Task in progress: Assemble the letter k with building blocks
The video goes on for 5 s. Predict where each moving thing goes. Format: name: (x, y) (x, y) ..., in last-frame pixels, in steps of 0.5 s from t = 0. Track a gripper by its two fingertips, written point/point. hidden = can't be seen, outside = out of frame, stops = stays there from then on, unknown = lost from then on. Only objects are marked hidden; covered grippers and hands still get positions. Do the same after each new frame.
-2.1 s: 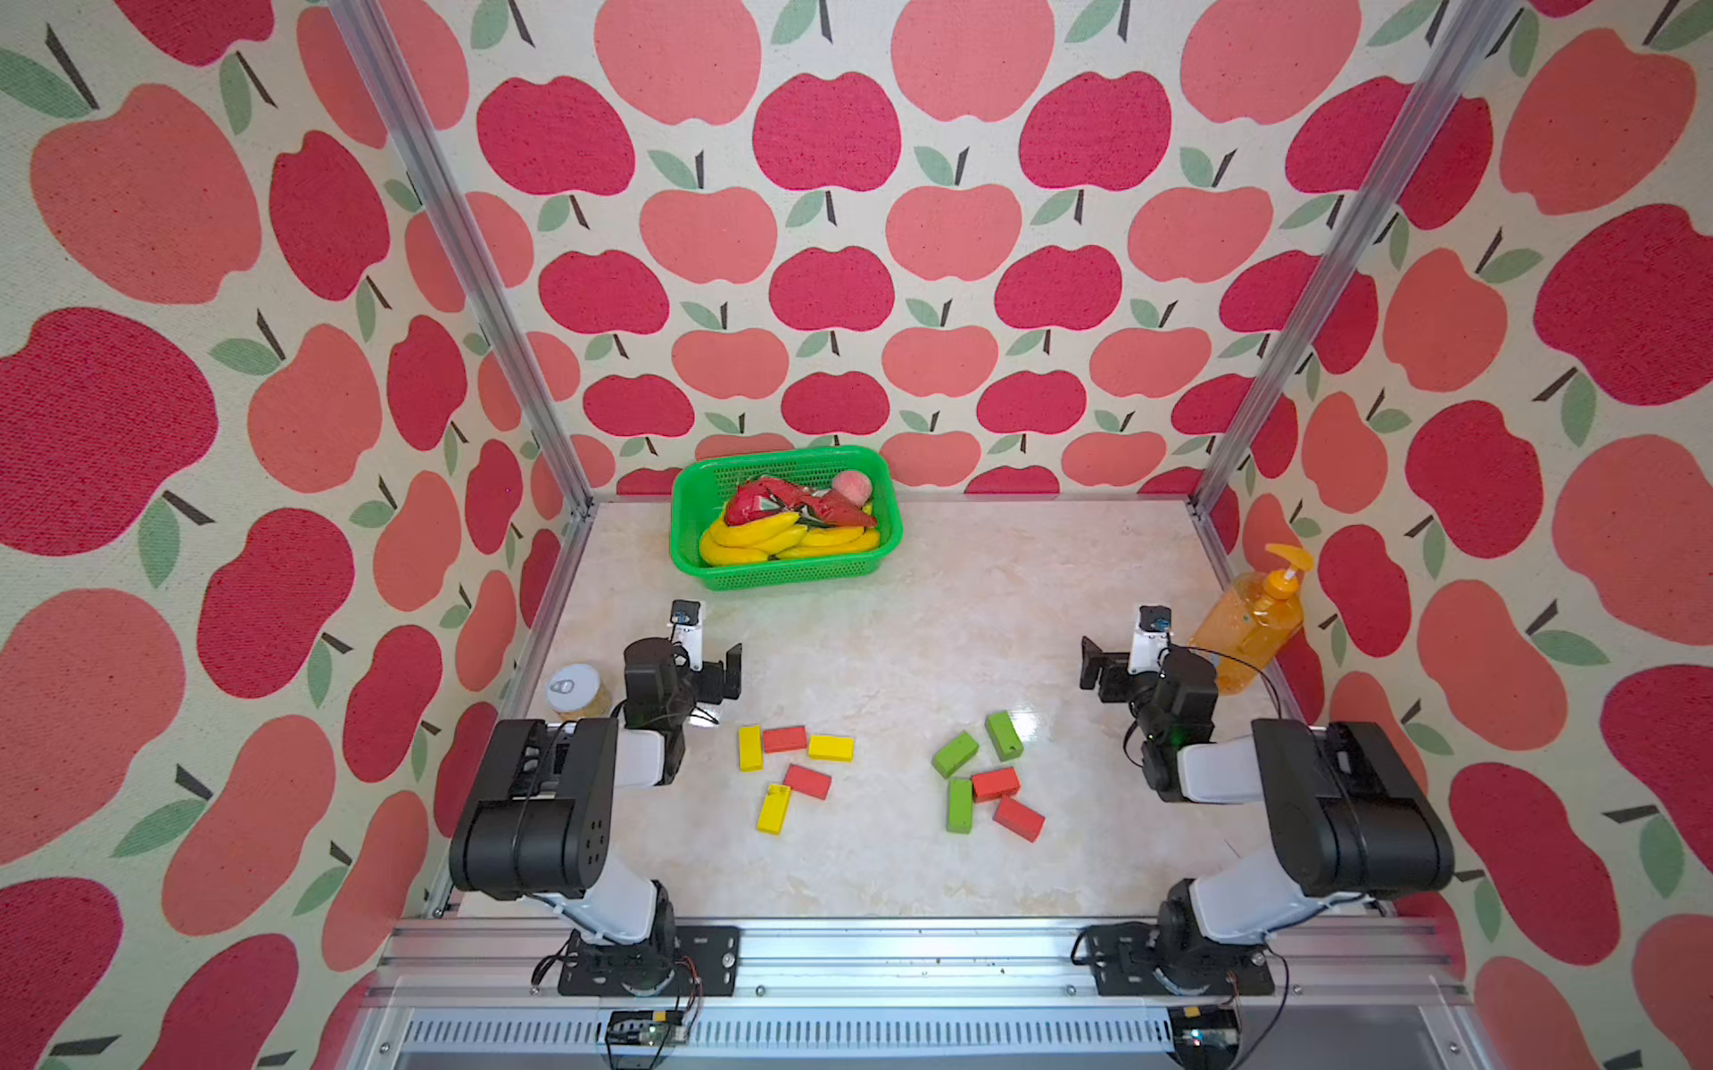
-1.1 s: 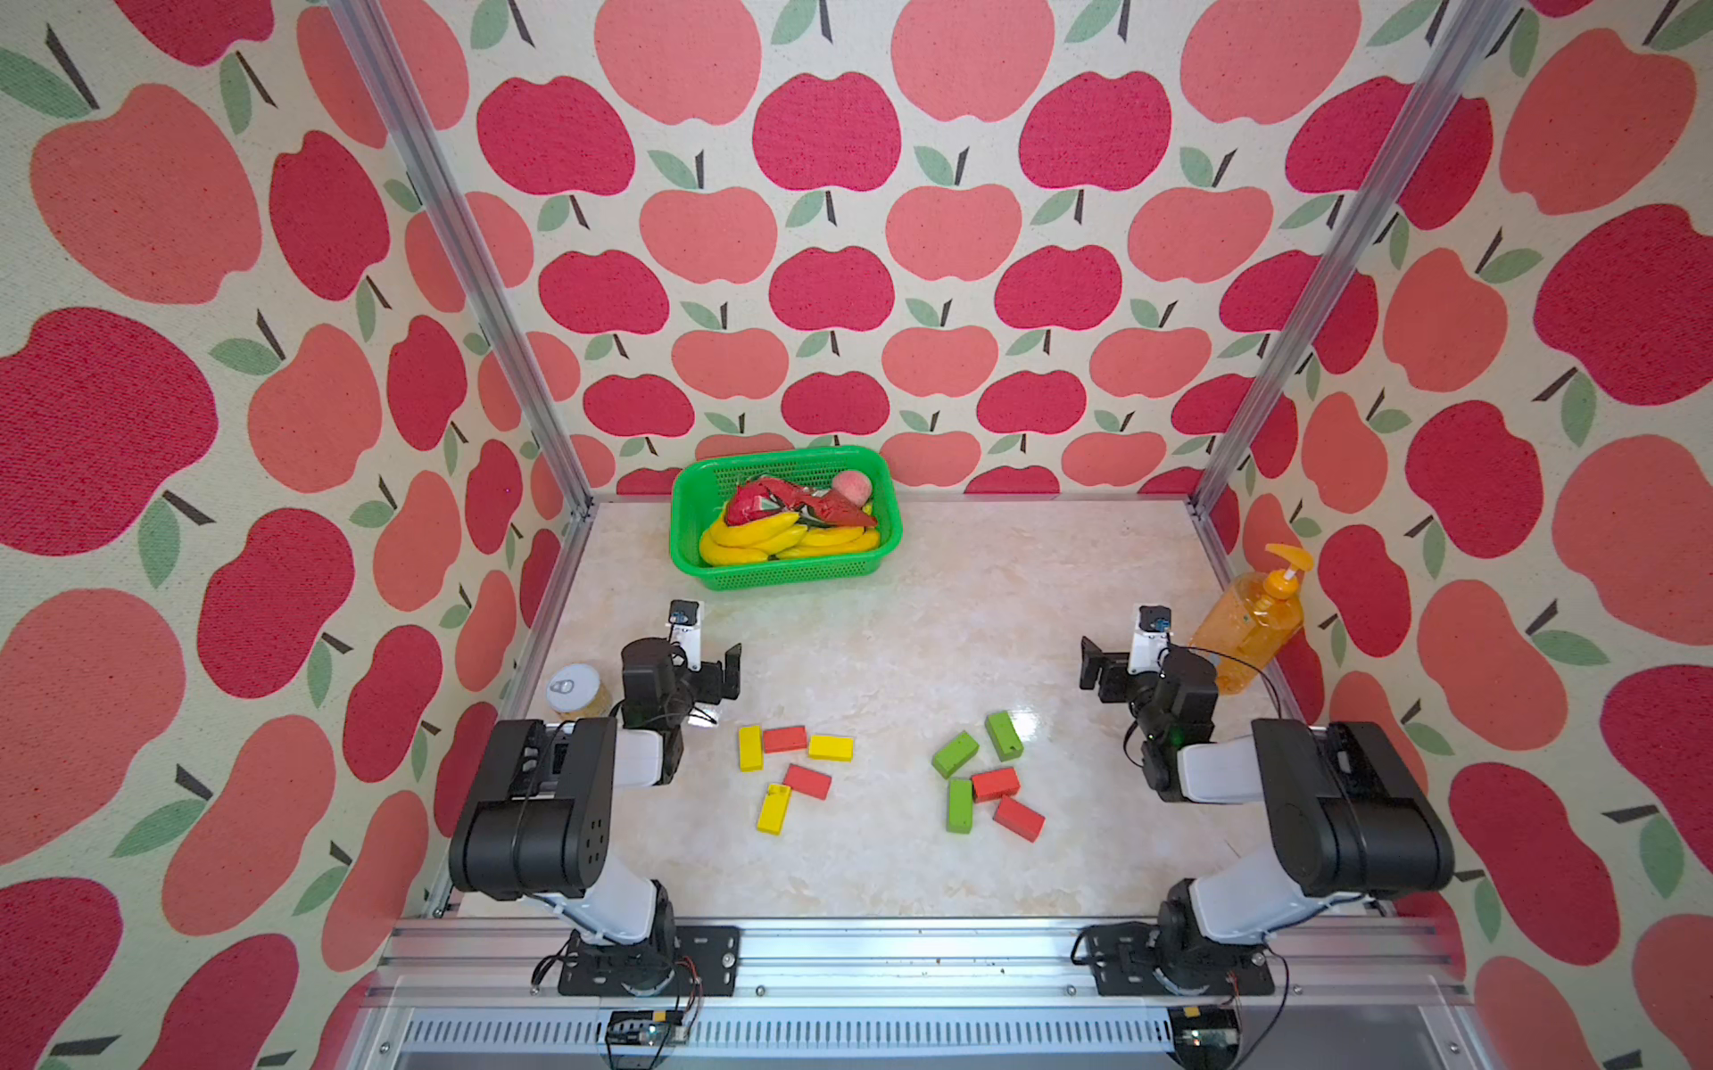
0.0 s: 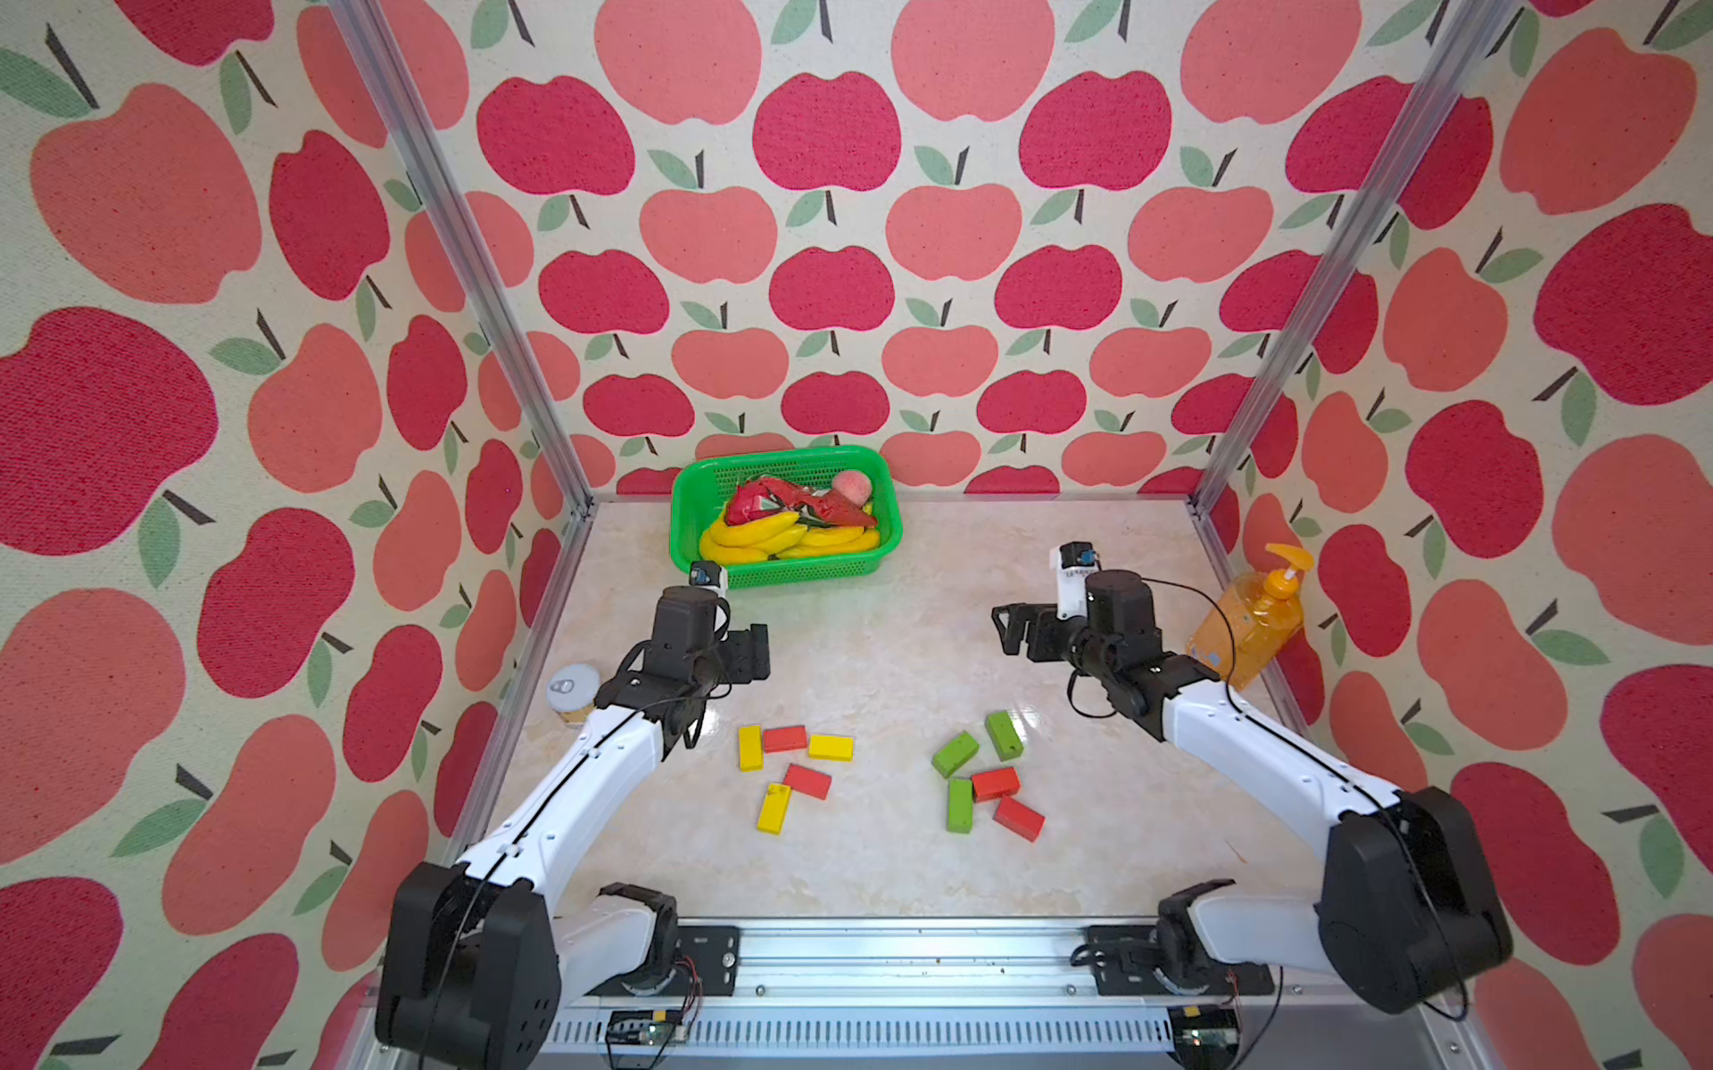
yellow block: (749, 749) (749, 749) (749, 749) (749, 749) (749, 749) hidden hidden hidden hidden (799, 659) (804, 655)
robot's left gripper: (704, 637)/(765, 636) (724, 708)/(763, 704) (732, 739)/(771, 735) (726, 750)/(764, 746) (728, 757)/(764, 754) (736, 762)/(763, 760) (735, 761)/(756, 759) (746, 714)/(767, 712) (778, 686)/(798, 686) (795, 667)/(814, 667) (797, 666)/(816, 667)
robot's right gripper: (994, 613)/(1052, 612) (924, 660)/(972, 662) (899, 680)/(941, 679) (896, 680)/(938, 678) (896, 681)/(938, 678) (897, 682)/(938, 678) (896, 682)/(938, 678) (902, 677)/(943, 675) (912, 669)/(951, 671) stops

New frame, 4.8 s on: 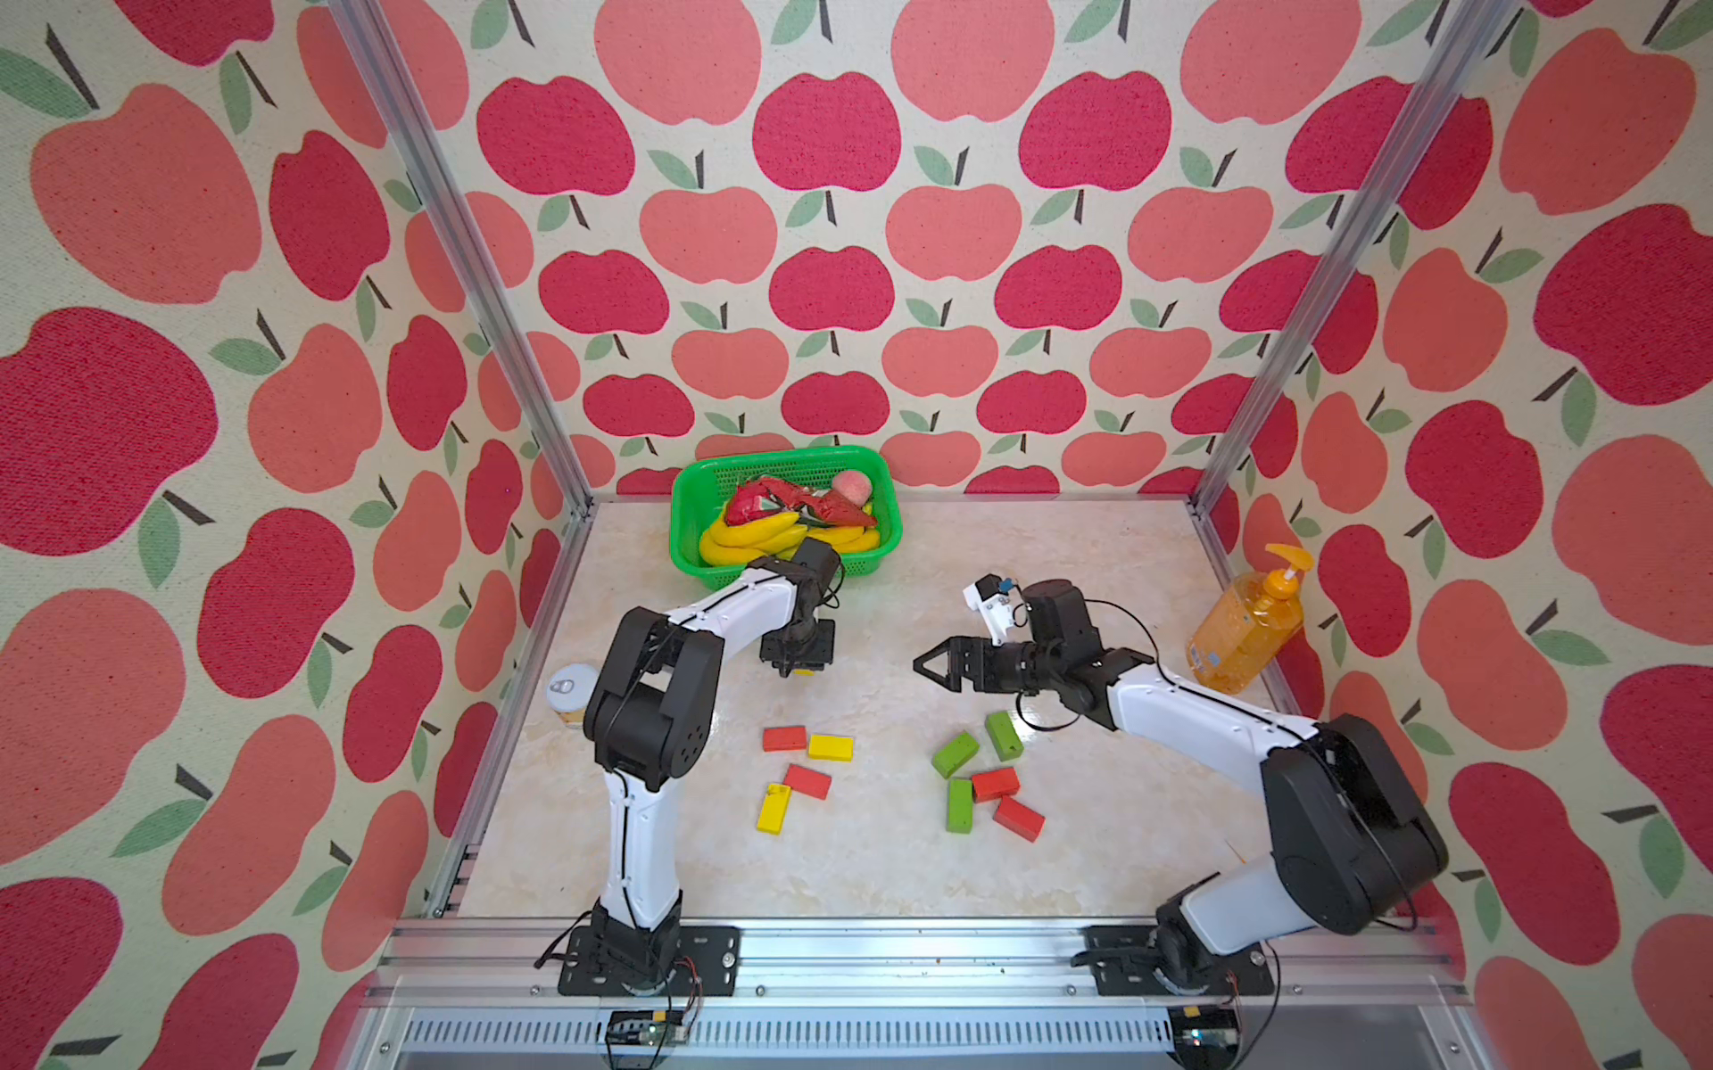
robot's left gripper: (796, 665)/(815, 666) (797, 667)/(816, 667) (797, 666)/(816, 667) (796, 665)/(820, 665) (798, 666)/(820, 666) (795, 667)/(822, 667) (798, 668)/(832, 670) (820, 725)/(857, 752) (821, 732)/(853, 767) stops
robot's right gripper: (915, 665)/(954, 668) (916, 667)/(954, 671) (916, 667)/(954, 670) (916, 667)/(954, 671) (916, 667)/(954, 671) (916, 667)/(954, 671) (916, 667)/(955, 670) (930, 656)/(969, 665) (963, 645)/(996, 668) stops

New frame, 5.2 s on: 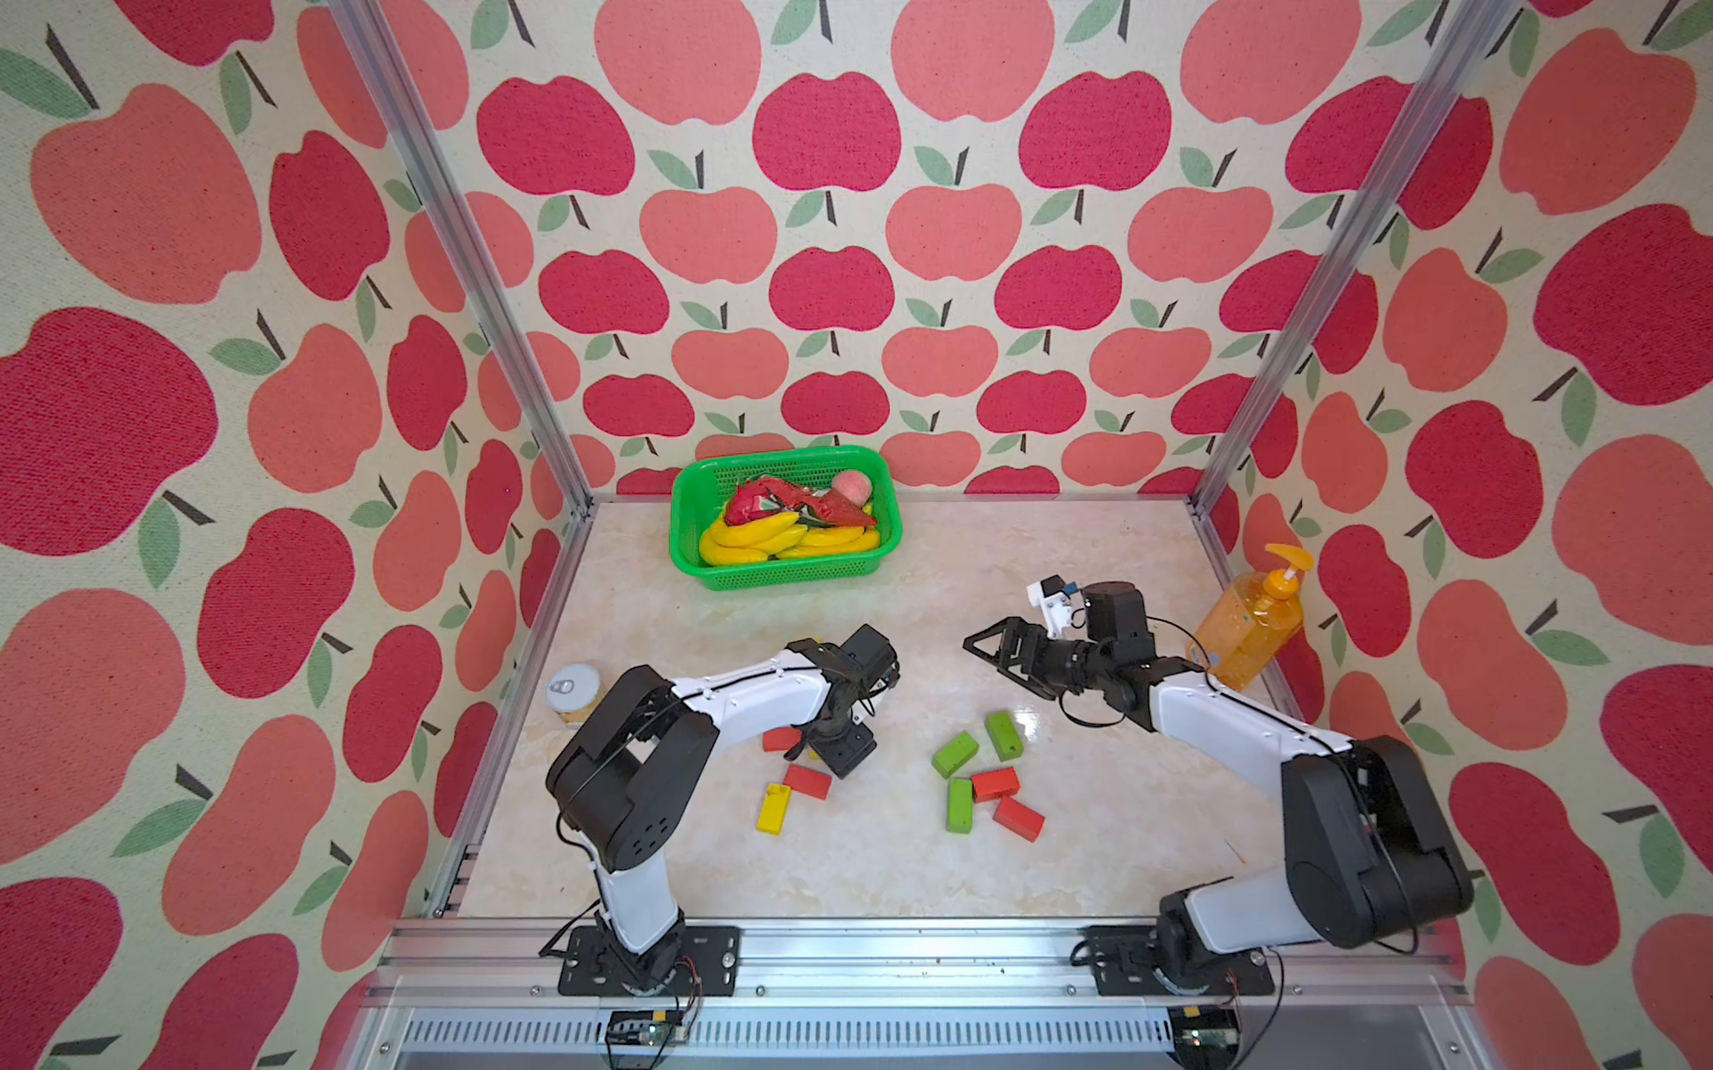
yellow block: hidden (826, 747) (823, 750) (819, 752) hidden (820, 732) (803, 709) (798, 709) (803, 704) stops
robot's left gripper: (818, 730)/(850, 764) (836, 734)/(856, 756) (828, 728)/(856, 754) (816, 739)/(846, 764) (818, 742)/(837, 757) (830, 723)/(849, 731) (797, 704)/(817, 707) stops

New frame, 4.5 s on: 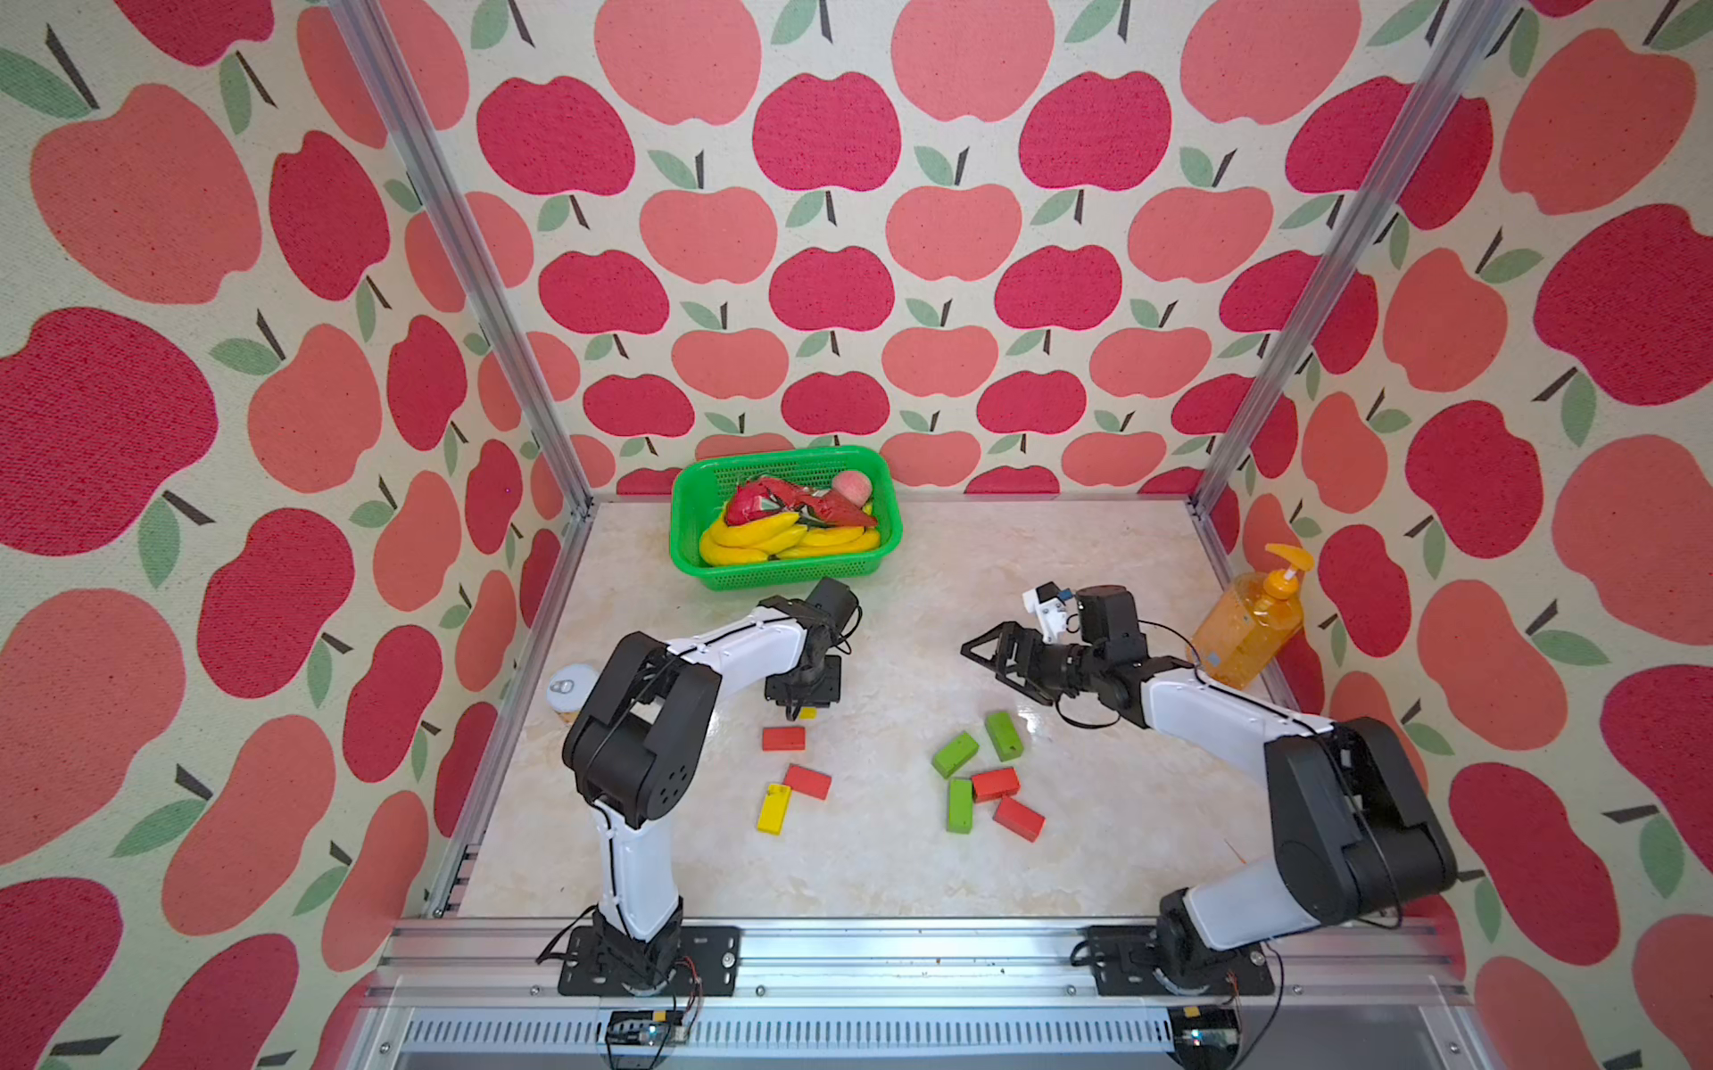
robot's left gripper: (796, 699)/(816, 699) (796, 697)/(816, 697) (796, 693)/(816, 693) (792, 689)/(820, 689) (787, 687)/(824, 687) (792, 685)/(832, 686) (785, 692)/(827, 695) (772, 731)/(815, 737) (757, 729)/(804, 742) (767, 713)/(804, 737) (771, 721)/(803, 749)

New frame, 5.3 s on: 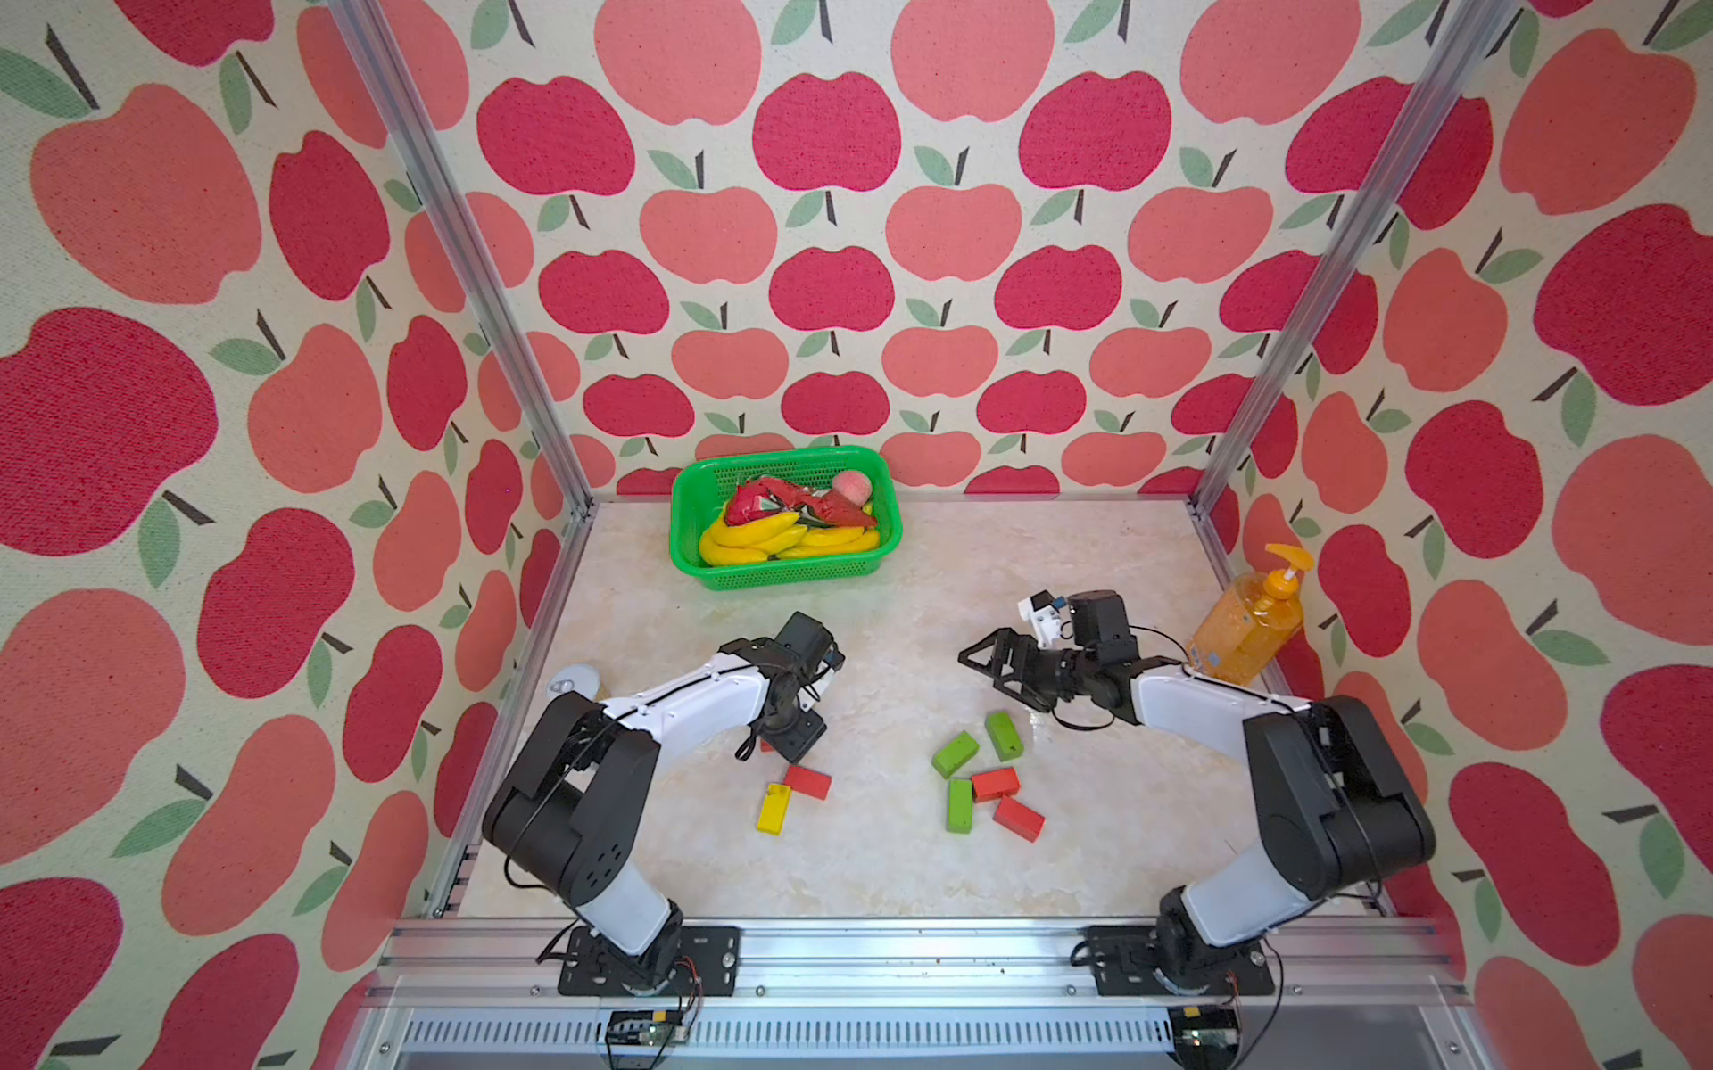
robot's left gripper: (772, 719)/(803, 747) (769, 724)/(800, 750) (764, 736)/(792, 757) (766, 746)/(784, 760) (772, 742)/(788, 754) (783, 749)/(802, 756) (772, 755)/(794, 758) (774, 751)/(795, 752) (780, 756)/(801, 758) (782, 754)/(803, 755) (791, 746)/(812, 747)

